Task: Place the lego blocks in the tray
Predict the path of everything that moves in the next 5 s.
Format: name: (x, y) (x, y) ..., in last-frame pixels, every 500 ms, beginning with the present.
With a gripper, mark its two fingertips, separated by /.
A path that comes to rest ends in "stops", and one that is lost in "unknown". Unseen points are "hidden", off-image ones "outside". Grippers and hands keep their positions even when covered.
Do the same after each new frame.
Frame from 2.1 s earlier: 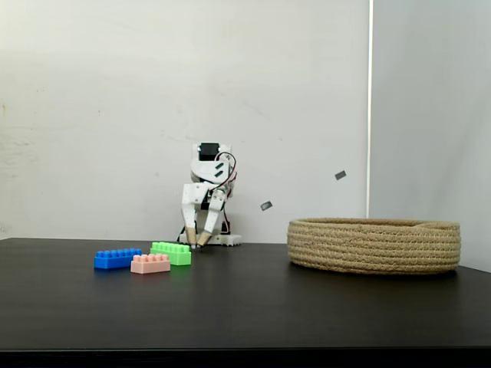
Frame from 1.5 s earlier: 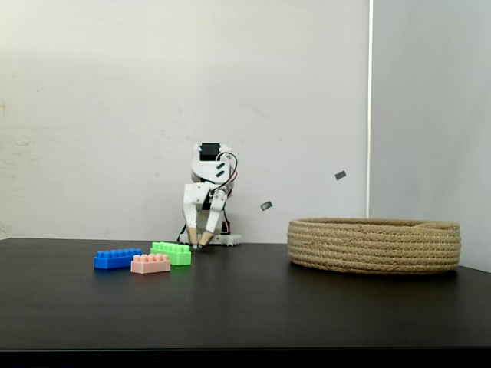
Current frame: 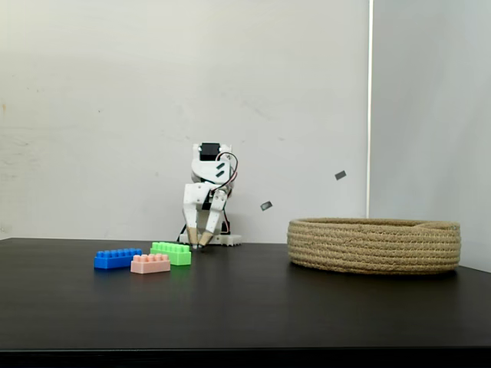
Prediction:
green lego block: (170, 254) (170, 254) (170, 254) (170, 254) (170, 254) (170, 254) (170, 254) (165, 254) (170, 253) (216, 175) (303, 150)
gripper: (204, 245)/(204, 245) (206, 236)/(206, 235) (211, 208)/(214, 201) (200, 216)/(205, 211) (168, 230)/(172, 227) (169, 240)/(175, 237) (163, 248)/(169, 246) (161, 259)/(165, 258) (166, 261)/(168, 260) (209, 186)/(211, 181) (306, 152)/(310, 146)

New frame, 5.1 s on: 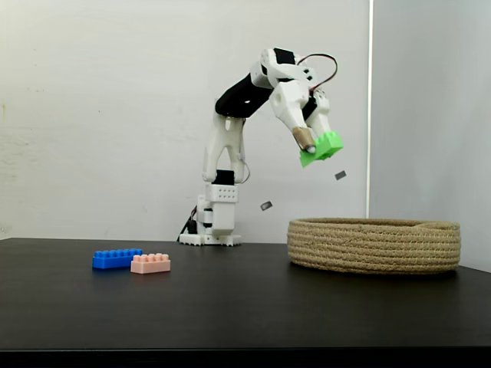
green lego block: (321, 149) (372, 205) hidden hidden hidden hidden hidden hidden hidden hidden hidden
blue lego block: (117, 259) (117, 259) (117, 259) (117, 259) (117, 259) (117, 259) (117, 259) (132, 252) (209, 220) (285, 188) (347, 163)
gripper: (318, 163)/(322, 157) (352, 192)/(365, 184) (289, 187)/(301, 172) (144, 195)/(132, 182) (107, 236)/(88, 229) (122, 238)/(106, 230) (122, 260)/(106, 256) (128, 268)/(123, 266) (142, 224)/(137, 221) (273, 162)/(275, 156) (344, 175)/(355, 164)

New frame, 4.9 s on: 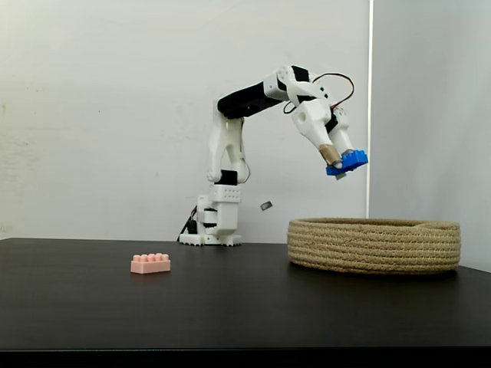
pink lego block: (150, 264) (150, 264) (150, 264) (150, 264) (150, 264) (150, 264) (150, 264) (147, 263) (148, 258) (262, 192) hidden
gripper: (339, 175)/(344, 169) (296, 197)/(307, 182) (175, 233)/(162, 226) (163, 242)/(146, 233) (164, 260)/(147, 254) (157, 261)/(141, 255) (158, 269)/(142, 265) (157, 270)/(148, 268) (161, 261)/(156, 259) (262, 178)/(261, 174) (337, 182)/(342, 178)

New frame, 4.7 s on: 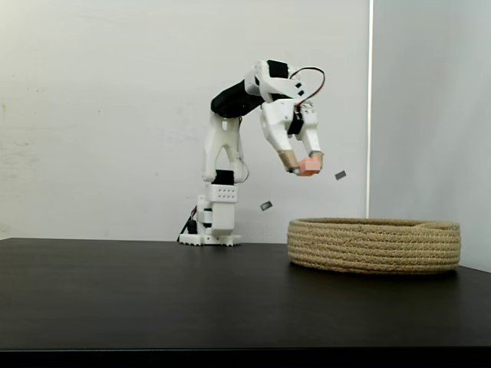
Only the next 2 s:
gripper: (304, 178)/(306, 174) (335, 183)/(347, 171) (265, 179)/(268, 167) (199, 204)/(199, 204) (203, 242)/(203, 242)

